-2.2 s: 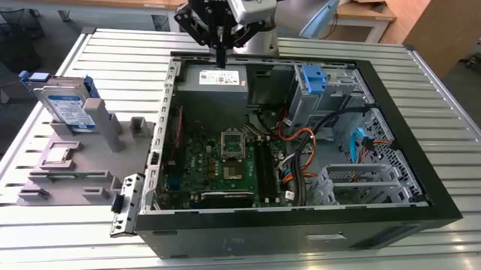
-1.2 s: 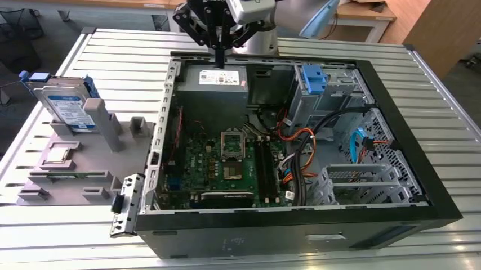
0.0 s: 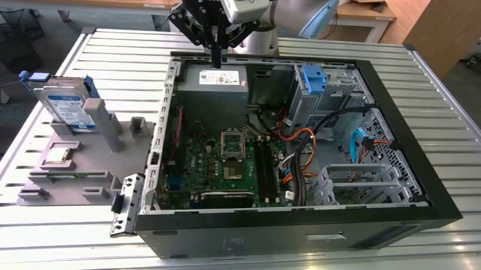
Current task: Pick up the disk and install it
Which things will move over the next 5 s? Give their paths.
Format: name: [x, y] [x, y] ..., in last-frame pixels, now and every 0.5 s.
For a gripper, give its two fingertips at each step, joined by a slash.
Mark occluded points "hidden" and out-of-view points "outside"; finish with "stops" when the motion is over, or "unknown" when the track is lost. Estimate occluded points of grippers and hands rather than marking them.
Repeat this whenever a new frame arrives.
gripper: [215, 69]/[215, 69] [214, 69]/[214, 69] [211, 69]/[211, 69] [211, 69]/[211, 69] [211, 69]/[210, 69] [209, 69]/[208, 69] [205, 70]/[205, 70] [201, 70]/[201, 70] [198, 70]/[197, 70] [195, 70]/[195, 70] [193, 70]/[192, 70]

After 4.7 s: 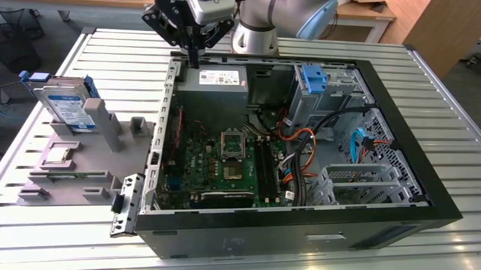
gripper: [194, 70]/[194, 70] [191, 70]/[191, 70] [189, 70]/[189, 70] [187, 70]/[187, 70] [185, 70]/[184, 70] [182, 70]/[181, 70] [178, 70]/[178, 70] [175, 70]/[174, 70] [171, 70]/[171, 70] [168, 71]/[168, 71] [165, 71]/[165, 71]

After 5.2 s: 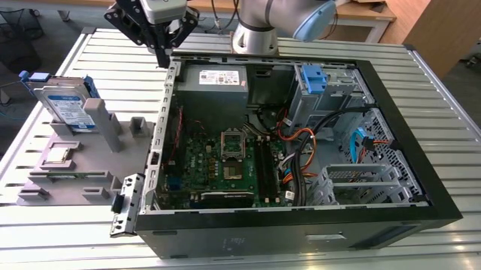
gripper: [164, 71]/[164, 71] [163, 71]/[163, 71] [162, 71]/[161, 71] [160, 71]/[159, 71] [157, 71]/[157, 71] [155, 71]/[155, 71] [153, 71]/[153, 71] [152, 71]/[151, 71] [150, 71]/[150, 71] [147, 71]/[147, 71] [144, 71]/[143, 71]

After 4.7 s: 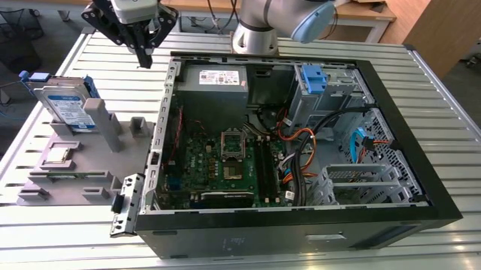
gripper: [146, 71]/[145, 71] [142, 71]/[142, 71] [139, 72]/[139, 72] [134, 72]/[133, 72] [130, 72]/[130, 72] [126, 72]/[126, 72] [122, 72]/[122, 72] [119, 72]/[118, 72] [117, 73]/[117, 73] [115, 73]/[114, 73] [111, 73]/[110, 73]

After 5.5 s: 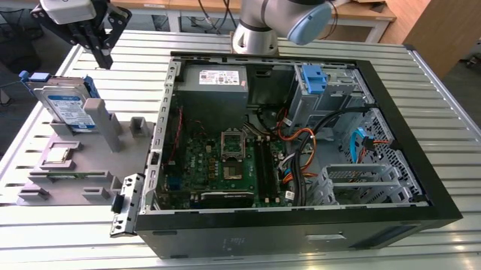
gripper: [107, 73]/[106, 73] [105, 74]/[105, 73] [104, 74]/[104, 74] [103, 74]/[102, 74] [99, 74]/[99, 74] [96, 74]/[96, 74] [93, 75]/[92, 75] [88, 75]/[88, 75] [84, 75]/[84, 75] [81, 76]/[80, 76] [77, 76]/[77, 76]

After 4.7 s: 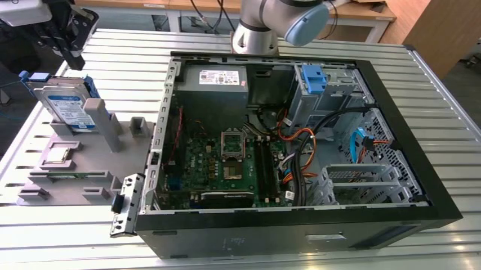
gripper: [79, 76]/[79, 76] [76, 76]/[76, 76] [74, 76]/[74, 76] [71, 77]/[71, 77] [68, 77]/[67, 77] [64, 77]/[64, 77] [62, 78]/[62, 78] [62, 78]/[61, 78] [60, 78]/[60, 78] [59, 78]/[58, 78] [56, 78]/[56, 78]

